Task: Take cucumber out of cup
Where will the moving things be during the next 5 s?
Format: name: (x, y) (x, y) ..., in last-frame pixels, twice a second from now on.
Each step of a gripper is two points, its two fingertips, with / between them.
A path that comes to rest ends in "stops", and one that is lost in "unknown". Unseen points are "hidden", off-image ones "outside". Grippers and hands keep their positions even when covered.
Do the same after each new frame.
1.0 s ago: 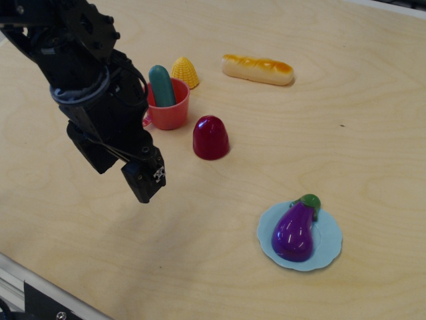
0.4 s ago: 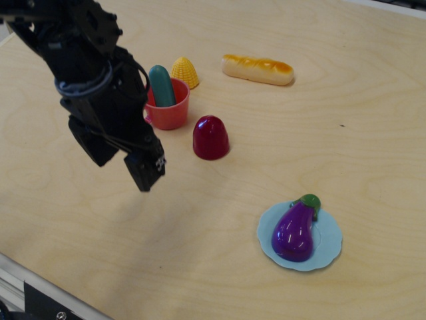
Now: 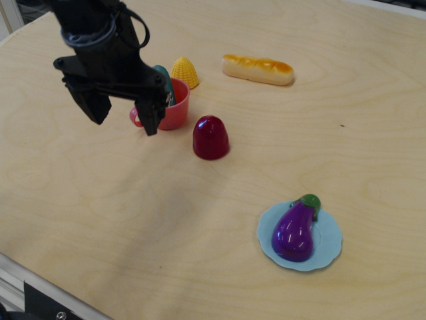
green cucumber: (164, 94) (164, 94) (164, 94) (167, 93) (167, 94) (164, 79) (180, 55) (258, 78) (288, 127) (281, 135) (278, 140)
black robot gripper: (99, 123)/(152, 135) (122, 98)/(171, 106) (145, 73)/(191, 77) (150, 84)/(191, 88) (155, 87)/(180, 89) (151, 70)/(178, 72) (168, 44)/(196, 48) (246, 67)/(275, 71) (278, 116)/(304, 122) (275, 125)/(300, 131) (260, 125)/(304, 137)

